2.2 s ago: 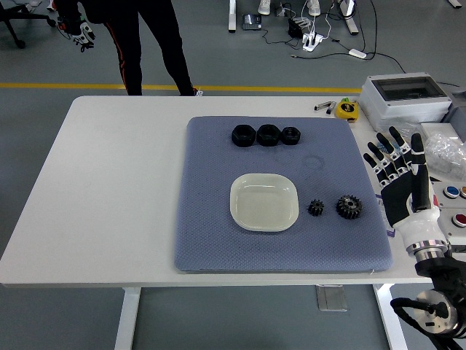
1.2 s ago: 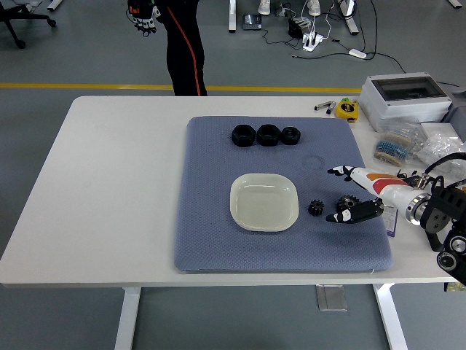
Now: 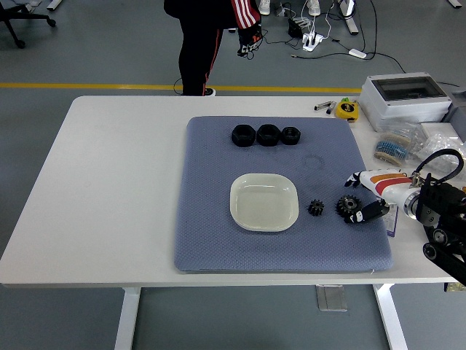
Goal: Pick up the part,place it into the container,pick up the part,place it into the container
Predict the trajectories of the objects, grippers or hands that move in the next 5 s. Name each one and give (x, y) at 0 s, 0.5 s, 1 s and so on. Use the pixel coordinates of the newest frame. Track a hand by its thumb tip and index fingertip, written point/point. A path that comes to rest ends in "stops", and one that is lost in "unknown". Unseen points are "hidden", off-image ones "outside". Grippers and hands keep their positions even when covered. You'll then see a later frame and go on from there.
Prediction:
large black gear: (349, 207) (350, 207) (338, 200) (310, 191) (283, 191) (267, 201) (272, 209) stops
five-fingered robot hand: (345, 220)/(345, 185) (344, 219)/(355, 194) (330, 211)/(342, 190) (303, 204)/(314, 181) (276, 204)/(286, 181) (260, 210)/(270, 186) (271, 200)/(281, 177) (303, 192)/(314, 169) (312, 199)/(320, 171) (307, 217)/(309, 187) (308, 222)/(312, 195)

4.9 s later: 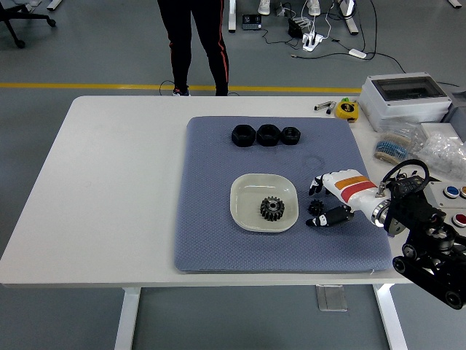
five-fingered robot hand: (307, 222)/(310, 194) (313, 218)/(317, 199) (313, 214)/(319, 201) (311, 216)/(318, 202) (310, 216)/(317, 203) (310, 213)/(318, 201) (311, 210)/(320, 196) (313, 208)/(323, 188) (313, 213)/(318, 184) (312, 218)/(316, 188) (312, 219)/(320, 196)

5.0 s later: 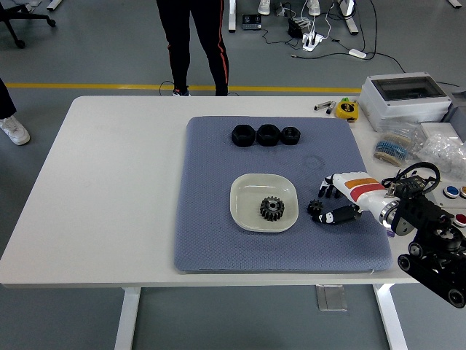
small black gear: (315, 208) (315, 208) (315, 209) (315, 209) (316, 211) (314, 207) (297, 197) (269, 204) (261, 214) (263, 219) (263, 219)
five-fingered robot hand: (312, 219)/(320, 196) (308, 217)/(315, 201) (308, 217)/(316, 202) (307, 217)/(316, 202) (308, 214)/(320, 204) (306, 209)/(318, 200) (289, 201)/(301, 190) (264, 212)/(272, 195) (263, 224)/(267, 199) (263, 207)/(269, 180) (271, 167)/(282, 141)

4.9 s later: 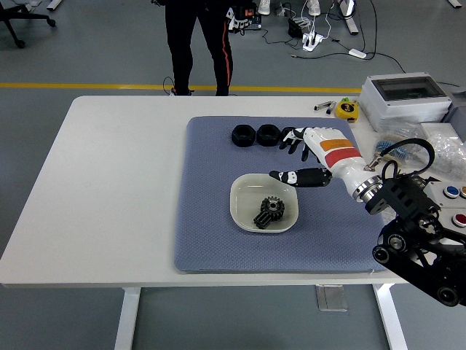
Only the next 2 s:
five-fingered robot hand: (270, 174)/(280, 148) (276, 141)/(288, 112) (330, 106)/(320, 85) (380, 92)/(351, 89) (384, 97)/(358, 90)

